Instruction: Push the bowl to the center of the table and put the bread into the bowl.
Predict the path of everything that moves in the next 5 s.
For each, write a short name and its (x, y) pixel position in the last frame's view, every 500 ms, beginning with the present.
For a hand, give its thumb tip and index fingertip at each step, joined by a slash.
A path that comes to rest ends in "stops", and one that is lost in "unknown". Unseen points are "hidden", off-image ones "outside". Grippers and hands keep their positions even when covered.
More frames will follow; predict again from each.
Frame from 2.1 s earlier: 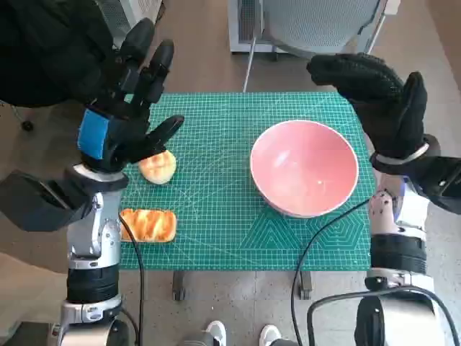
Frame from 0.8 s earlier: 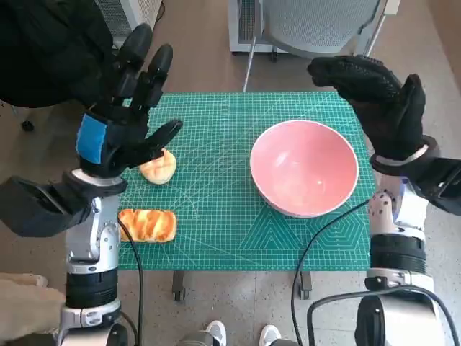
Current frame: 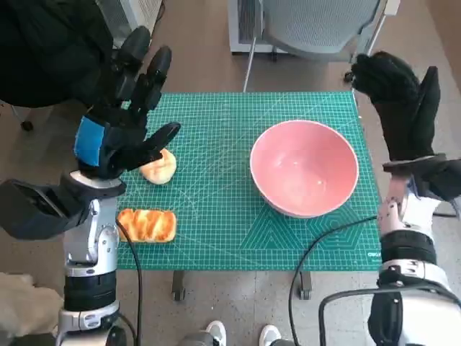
pink bowl: (304, 169) (304, 169) (304, 169) (304, 169) (304, 169) (304, 169) (301, 169) (296, 171) (291, 173) (285, 176) (277, 180)
left robot hand: (178, 126)/(166, 49) (176, 127)/(163, 49) (174, 128)/(161, 49) (170, 131)/(156, 53) (166, 131)/(152, 53) (164, 131)/(150, 55) (161, 131)/(148, 54) (157, 132)/(143, 57) (153, 133)/(139, 59) (149, 134)/(135, 61) (143, 138)/(129, 66)
right robot hand: (433, 68)/(358, 58) (430, 75)/(370, 69) (427, 81)/(382, 80) (422, 89)/(381, 90) (413, 96)/(375, 99) (397, 105)/(361, 108) (388, 108)/(354, 111) (380, 109)/(346, 112) (372, 110)/(338, 114) (363, 111)/(330, 114) (353, 110)/(320, 113)

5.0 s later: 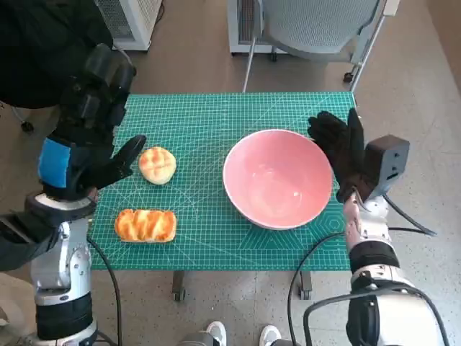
pink bowl: (277, 180) (273, 181) (267, 184) stops
left robot hand: (143, 138)/(129, 66) (139, 143)/(120, 69) (136, 147)/(113, 72) (134, 148)/(111, 74) (131, 153)/(107, 81) (124, 170)/(105, 95) (122, 205)/(111, 124) (120, 240)/(117, 152) (132, 256)/(145, 177) (137, 253)/(155, 189) (140, 251)/(157, 193)
right robot hand: (353, 110)/(320, 113) (344, 106)/(311, 110) (332, 104)/(301, 109) (327, 101)/(296, 108) (339, 93)/(304, 96) (365, 80)/(314, 76) (389, 76)/(314, 66) (413, 72)/(314, 55) (408, 71)/(310, 56) (408, 72)/(310, 57) (406, 73)/(309, 59)

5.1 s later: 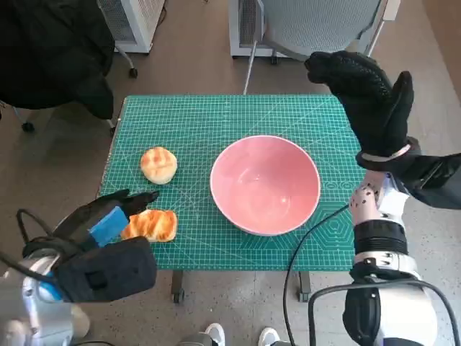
left robot hand: (141, 251)/(158, 194) (143, 248)/(160, 191) (145, 246)/(163, 188) (147, 244)/(165, 187) (148, 243)/(166, 189) (149, 242)/(166, 196) (149, 239)/(165, 203) (148, 237)/(163, 207) (148, 234)/(162, 210) (147, 230)/(161, 212) (146, 221)/(162, 207)
right robot hand: (406, 74)/(308, 60) (406, 73)/(308, 60) (406, 72)/(307, 60) (409, 73)/(308, 60) (410, 74)/(307, 61) (409, 75)/(307, 62) (409, 77)/(306, 64) (411, 77)/(307, 64) stops

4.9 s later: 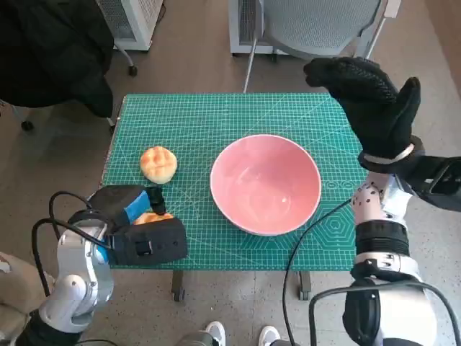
left robot hand: (146, 225)/(161, 212) (145, 207)/(168, 189) (156, 175)/(184, 158) (163, 171)/(190, 156) (156, 214)/(196, 166) (145, 242)/(184, 164) (144, 245)/(176, 168) (144, 246)/(170, 175) (146, 246)/(169, 186) (148, 244)/(167, 195) (149, 239)/(163, 199)

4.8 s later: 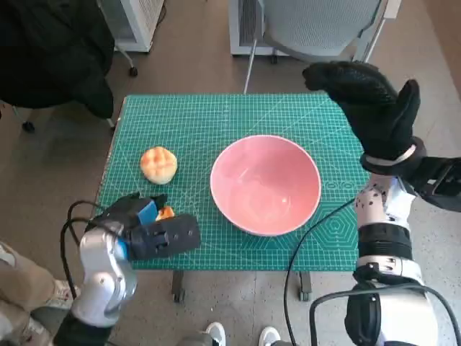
oblong bread loaf: (144, 223) (144, 221) (143, 218) (144, 215) (152, 191) (161, 162) (225, 134) (252, 126) (243, 148) hidden hidden
left robot hand: (149, 241)/(165, 199) (149, 236)/(160, 200) (148, 233)/(158, 197) (148, 229)/(158, 194) (154, 210)/(169, 167) (160, 187)/(181, 134) (222, 155)/(248, 107) (252, 146)/(276, 107) (249, 162)/(270, 127) (265, 159)/(306, 115) (248, 153)/(290, 106)
right robot hand: (412, 81)/(305, 71) (413, 81)/(305, 71) (413, 82)/(305, 71) (413, 82)/(305, 71) (412, 83)/(305, 72) (412, 84)/(305, 73) (413, 84)/(305, 72) (418, 82)/(307, 69) (424, 91)/(315, 74) (429, 92)/(318, 74) (421, 92)/(314, 76)

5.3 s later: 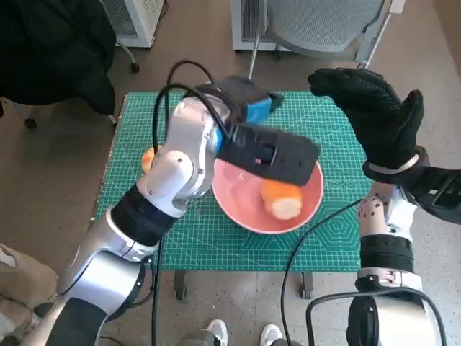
left robot hand: (238, 150)/(280, 100) (228, 149)/(277, 94) (196, 153)/(236, 95) (164, 157)/(196, 96) (139, 162)/(162, 100) (145, 172)/(156, 111) (147, 174)/(154, 115) (151, 173)/(158, 120) (155, 176)/(164, 126) (156, 185)/(166, 137) (156, 188)/(167, 143)
right robot hand: (416, 92)/(311, 77) (411, 91)/(308, 78) (405, 90)/(303, 80) (400, 90)/(298, 81) (397, 89)/(295, 83) (399, 89)/(296, 81) (401, 88)/(297, 80) (406, 84)/(301, 76) (409, 82)/(303, 73) stops

